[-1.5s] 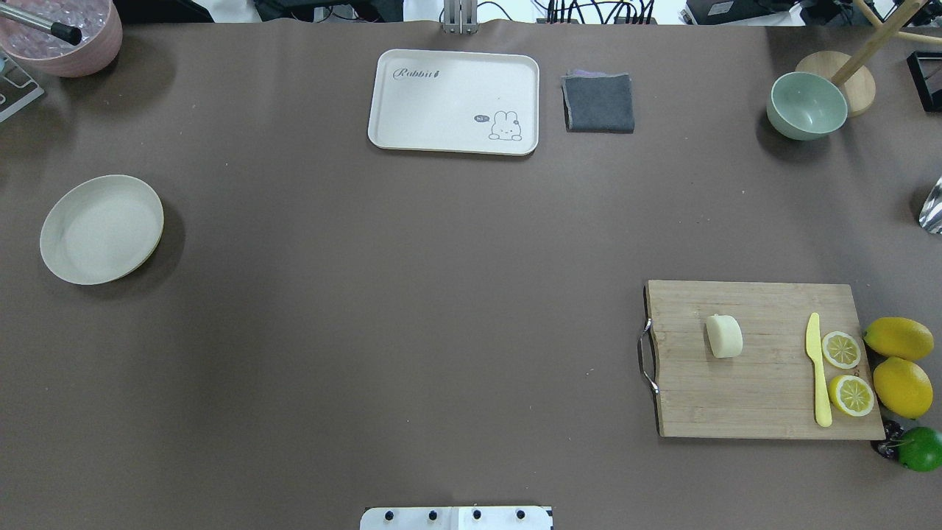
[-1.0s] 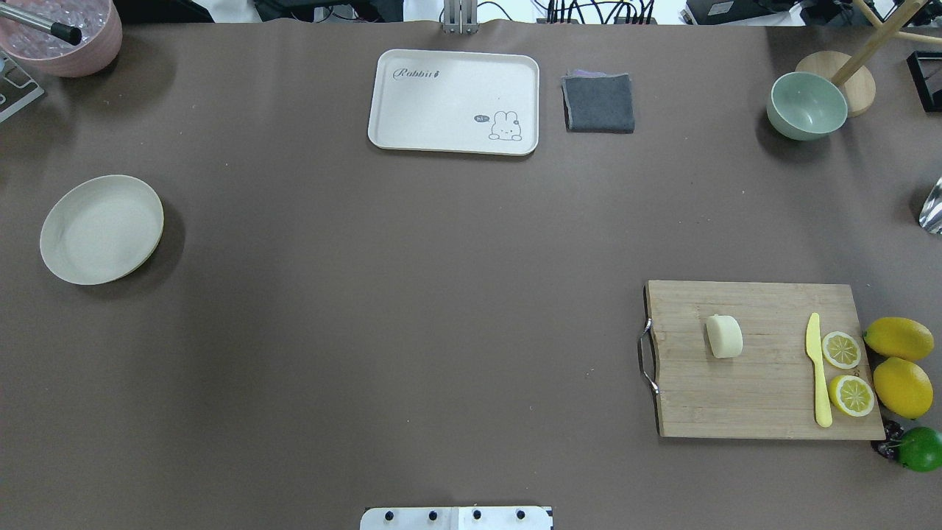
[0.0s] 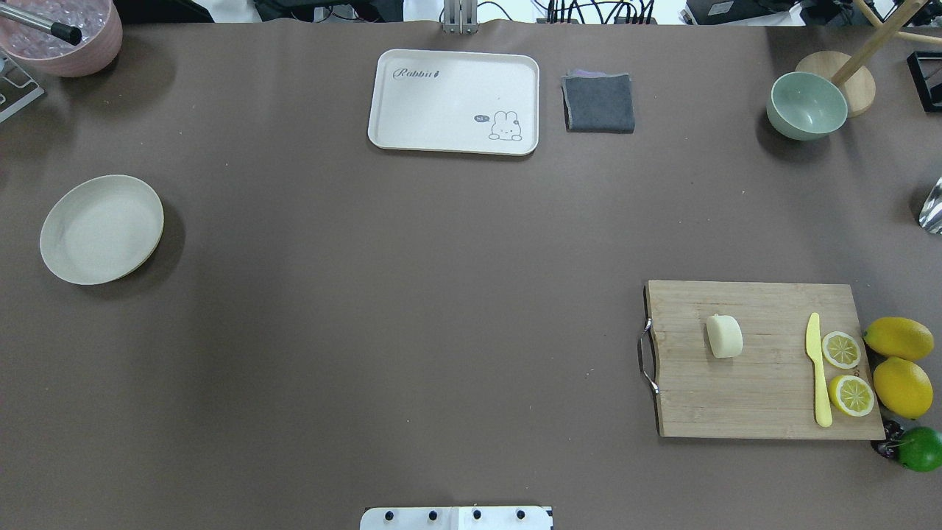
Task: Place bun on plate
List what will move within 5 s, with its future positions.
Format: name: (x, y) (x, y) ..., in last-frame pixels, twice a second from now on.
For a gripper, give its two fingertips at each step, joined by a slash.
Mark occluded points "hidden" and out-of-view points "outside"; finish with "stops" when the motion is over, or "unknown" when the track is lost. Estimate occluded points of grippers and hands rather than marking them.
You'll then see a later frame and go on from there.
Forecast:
round cream plate: (102, 230) (102, 230) (102, 230) (102, 230) (102, 230) (102, 230) (102, 230) (110, 229) (141, 210) (210, 169) (302, 178)
robot's left gripper: outside outside outside outside/(18, 204) (13, 208)/(51, 218) (24, 218)/(62, 227) (38, 225)/(72, 231) (58, 228)/(66, 229) (79, 195)/(81, 195) (165, 152)/(167, 152) (283, 181)/(285, 181)
robot's right gripper: (936, 97)/outside (934, 95)/outside (933, 93)/outside (935, 93)/outside (936, 92)/outside (936, 90)/outside (934, 85)/outside (933, 80)/outside (923, 82)/outside stops

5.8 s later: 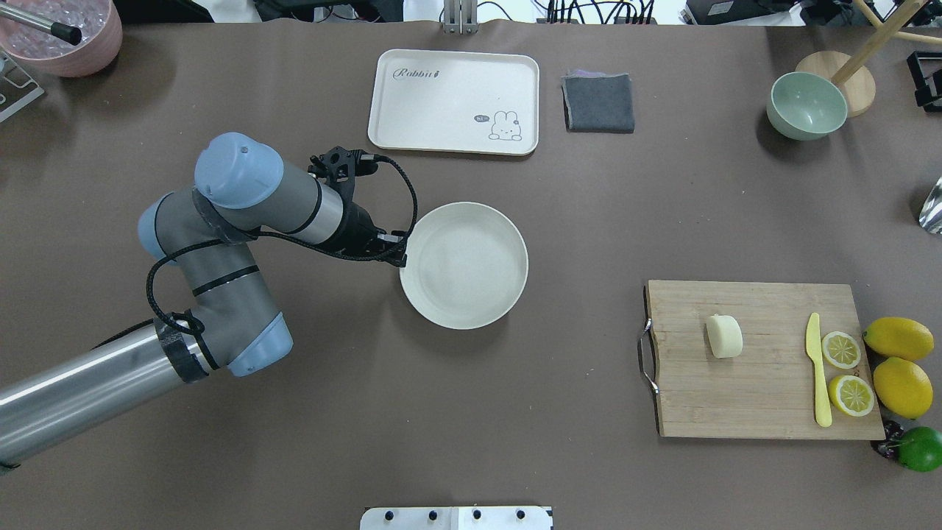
white steamed bun: (724, 336) (724, 336) (724, 336) (724, 336) (724, 336) (724, 336) (724, 336) (724, 336) (709, 320) (691, 300) (673, 281)
robot's left gripper: (404, 260)/(406, 260) (367, 218)/(397, 217) (232, 113)/(277, 112) (121, 109)/(167, 112) (86, 131)/(131, 134) (57, 131)/(102, 135) (42, 142)/(87, 146) (36, 149)/(81, 152) (35, 148)/(81, 151) (32, 153)/(77, 157) (31, 154)/(77, 158)
robot's right gripper: (919, 100)/outside (899, 110)/outside (832, 147)/(884, 137) (765, 195)/(816, 192) (739, 256)/(791, 249) (695, 318)/(747, 310) (703, 345)/(758, 335) (700, 349)/(753, 337) (701, 341)/(734, 331) (699, 320)/(705, 318) (663, 280)/(669, 278)

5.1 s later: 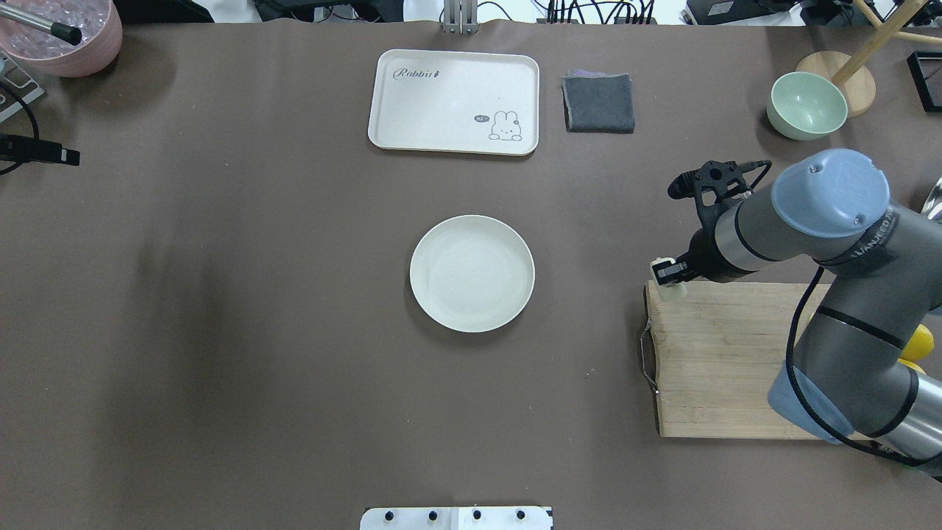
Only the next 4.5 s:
white steamed bun: (670, 277) (582, 260) (498, 266) (486, 271) (496, 297) (511, 286) stops
robot's left gripper: (31, 154)/(77, 158) (36, 148)/(81, 152) (41, 141)/(85, 146) (35, 147)/(80, 151) (33, 149)/(77, 154) (19, 141)/(64, 144) outside outside outside outside
robot's right gripper: (646, 272)/(651, 270) (545, 252)/(549, 250) (493, 267)/(497, 265) (470, 273)/(495, 263) (458, 275)/(509, 253) (507, 210)/(560, 194) (638, 139)/(690, 122) (763, 86)/(820, 70) (873, 78)/(933, 69) (921, 98)/outside

